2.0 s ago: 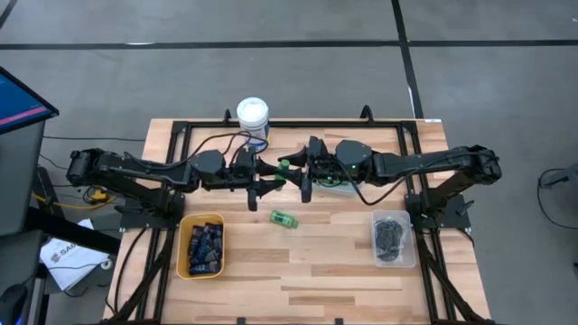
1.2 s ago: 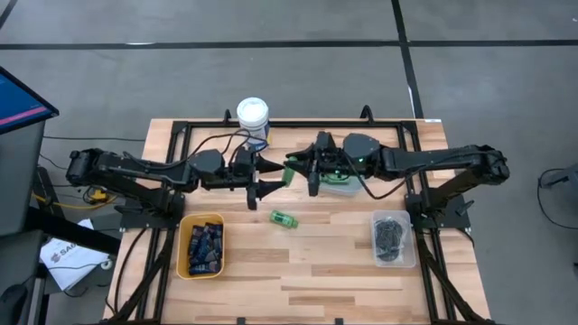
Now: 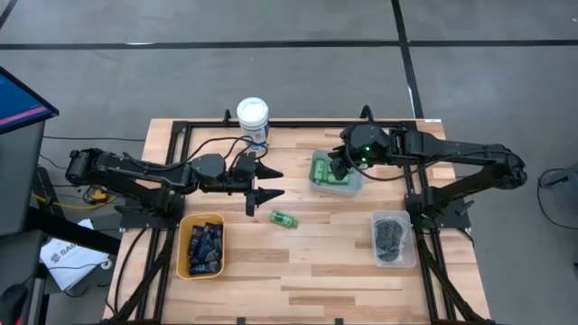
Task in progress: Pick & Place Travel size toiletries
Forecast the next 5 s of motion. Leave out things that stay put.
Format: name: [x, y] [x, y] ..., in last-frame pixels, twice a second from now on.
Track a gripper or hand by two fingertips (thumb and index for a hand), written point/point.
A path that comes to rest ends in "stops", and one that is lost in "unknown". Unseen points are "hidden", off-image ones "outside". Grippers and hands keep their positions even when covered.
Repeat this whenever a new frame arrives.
robot's left gripper: [284, 176]/[284, 191] [284, 175]/[285, 191] [284, 175]/[285, 191] [284, 175]/[285, 191] [284, 177]/[285, 188] [284, 176]/[285, 187] [284, 176]/[284, 186] [260, 160]/[255, 174] [256, 168]/[247, 183] stops
robot's right gripper: [329, 154]/[333, 151] [330, 155]/[334, 152] [333, 159]/[337, 155] [340, 162]/[343, 159] [342, 163]/[346, 160] [344, 163]/[348, 159] [345, 163]/[349, 160] [345, 163]/[349, 160] [349, 168]/[352, 165] [337, 170]/[340, 166] [337, 173]/[339, 169]

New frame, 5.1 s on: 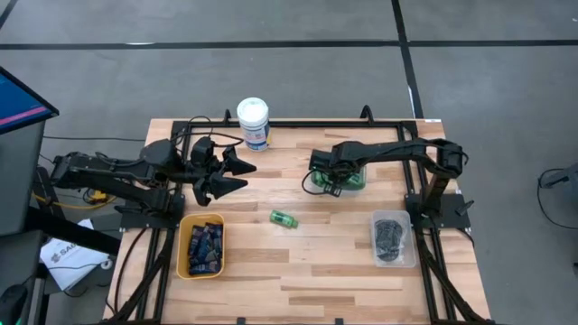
robot's left gripper: [256, 169]/[247, 182] [256, 172]/[246, 186] [255, 176]/[244, 190] [250, 175]/[239, 190] [244, 176]/[231, 192] [248, 181]/[235, 196] stops
robot's right gripper: [337, 175]/[339, 170] [325, 173]/[332, 160] [300, 208]/[303, 193] [297, 220]/[301, 206] stops

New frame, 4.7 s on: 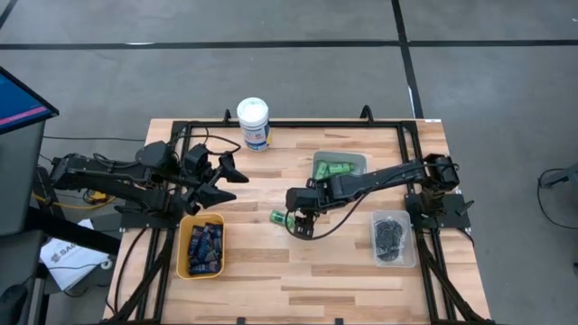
small green bottle: [284, 219] [284, 219] [284, 219] [284, 219] [289, 209] [299, 192] [309, 176] [322, 170] [338, 171] [343, 172] [345, 172]
robot's left gripper: [248, 181]/[236, 196] [248, 182]/[236, 198] [251, 183]/[239, 199] [250, 182]/[238, 198] [250, 182]/[237, 198] [250, 182]/[237, 198] [250, 182]/[237, 198] [250, 182]/[237, 198] [249, 182]/[237, 197] [249, 181]/[236, 196] [238, 171]/[227, 188]
robot's right gripper: [296, 221]/[301, 207] [297, 224]/[301, 210] [292, 227]/[297, 213] [292, 230]/[296, 216] [293, 232]/[297, 219] [297, 227]/[298, 223] [304, 203]/[306, 199] [351, 172]/[354, 169] [356, 179]/[359, 175] [353, 184]/[357, 178] [347, 165]/[355, 153]

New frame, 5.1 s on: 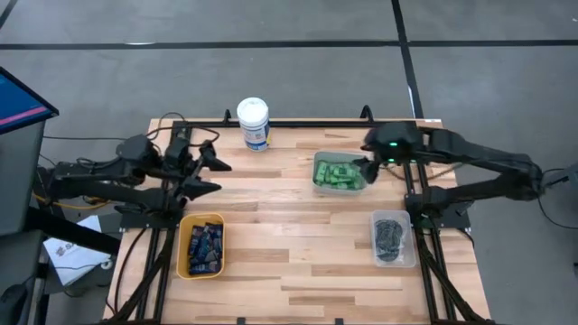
human hand: outside outside outside outside outside outside outside outside [0, 316]/[21, 293] [0, 315]/[14, 294] [0, 314]/[6, 295]
robot's left gripper: [233, 170]/[222, 187] [221, 176]/[214, 192] [218, 186]/[210, 201] [225, 192]/[218, 206] stops
robot's right gripper: [352, 162]/[360, 150] [373, 164]/[373, 164] [378, 174]/[378, 174] [363, 186]/[363, 186] stops

